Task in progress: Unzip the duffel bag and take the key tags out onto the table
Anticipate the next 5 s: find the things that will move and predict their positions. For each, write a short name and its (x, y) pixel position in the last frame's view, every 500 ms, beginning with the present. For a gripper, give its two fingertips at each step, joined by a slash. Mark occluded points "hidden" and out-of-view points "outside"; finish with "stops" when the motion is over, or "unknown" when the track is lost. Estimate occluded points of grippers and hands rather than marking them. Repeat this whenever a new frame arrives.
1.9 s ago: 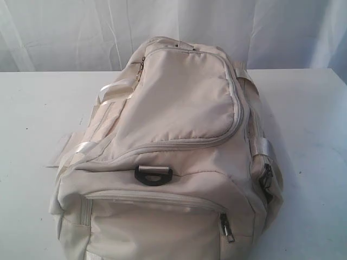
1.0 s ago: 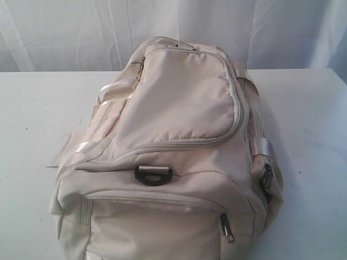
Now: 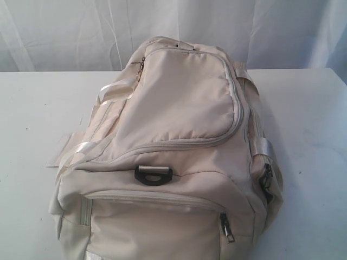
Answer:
robot's left gripper: outside outside outside (18, 12)/(20, 12) (56, 57)/(80, 58) (96, 49)/(119, 51) (118, 59)/(137, 61) (137, 80)/(141, 80) (137, 82)/(140, 81) (137, 82)/(140, 81) (139, 79)/(142, 78)
robot's right gripper: outside outside outside (336, 156)/(339, 155) (291, 180)/(294, 178) (291, 180)/(294, 178) (291, 180)/(294, 178) (288, 180)/(291, 178) (279, 182)/(281, 180) (252, 209)/(287, 171) (227, 195)/(255, 161)

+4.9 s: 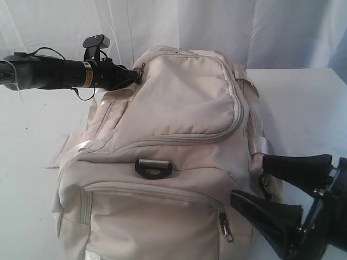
cream duffel bag: (168, 160) (168, 158) (190, 146) (199, 146) (187, 155) (174, 161) (163, 165) (160, 166) (157, 168) stops
robot's left gripper: (139, 79)/(142, 78) (141, 76)/(144, 75) (127, 79)/(129, 77) (90, 82)/(93, 79) (66, 121)/(69, 119) (53, 167)/(57, 166) (49, 171)/(71, 160) (22, 86)/(45, 75) (8, 129)/(32, 129) outside/(27, 119) outside/(7, 110)
robot's right gripper: (232, 195)/(261, 162) (218, 193)/(234, 171) (277, 129)/(281, 126) (318, 76)/(324, 73) (296, 63)/(301, 61) (259, 38)/(269, 36) outside outside (130, 131)/(148, 106) (94, 198)/(115, 163) (74, 167)/(100, 142)

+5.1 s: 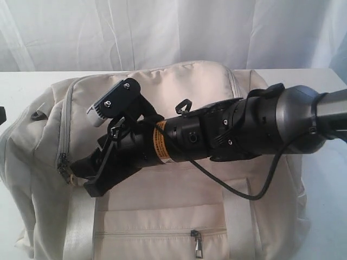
robot's left gripper: outside/(8, 115) outside/(22, 153) (2, 157)/(24, 158) (18, 165)/(24, 165) stops
robot's right gripper: (73, 168)/(99, 143) (74, 181)/(91, 160) (74, 189)/(87, 172) (77, 192)/(90, 173) (76, 196)/(97, 166) (68, 203)/(85, 181) (58, 196)/(68, 183) (70, 193)/(73, 188) (73, 174)/(74, 172) (73, 168)/(73, 167) (68, 181)/(79, 167)

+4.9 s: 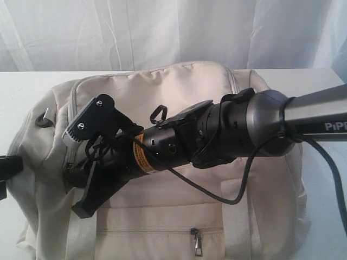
robot's right gripper: (70, 179)/(78, 168) (77, 160)/(89, 147) (74, 171)/(84, 155) (69, 203)/(79, 186) (74, 200)/(85, 179) (68, 195)/(81, 174) (73, 188)/(78, 180) (77, 173)/(78, 172) (79, 125)/(80, 125) (69, 68)/(70, 68) (91, 39)/(92, 38)

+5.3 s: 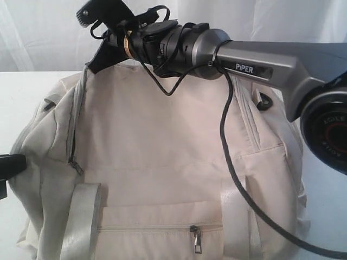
robot's left gripper: (22, 165)/(27, 165) (22, 165)/(27, 165) (22, 165)/(27, 165) (26, 156)/(31, 156) outside/(26, 80) (19, 70)/(43, 76) (79, 56)/(97, 64) (66, 65)/(82, 59) (85, 87)/(91, 83) (87, 86)/(91, 84) (84, 84)/(88, 81)
robot's right gripper: (108, 35)/(109, 34) (120, 25)/(121, 24) (178, 44)/(178, 44) (192, 47)/(193, 46) (185, 47)/(185, 46) (179, 47)/(180, 46) (178, 43)/(178, 42) (176, 43)/(177, 43) (176, 43)/(176, 43) (189, 41)/(190, 41) (216, 37)/(217, 36)

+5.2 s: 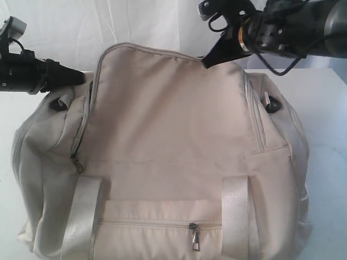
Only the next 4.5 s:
robot's left gripper: (80, 82)/(84, 80) (78, 83)/(82, 80) (75, 84)/(79, 82) (73, 84)/(77, 82) (39, 19)/(50, 10) (98, 16)/(115, 16) (104, 32)/(120, 29) (137, 42)/(151, 43) (161, 47)/(174, 53) (152, 45)/(163, 53)
robot's right gripper: (232, 41)/(233, 39) (274, 46)/(276, 45) (278, 95)/(280, 94) (275, 80)/(276, 79) (273, 71)/(274, 71) (270, 66)/(271, 66) (270, 65)/(270, 65) (263, 64)/(264, 64) stops

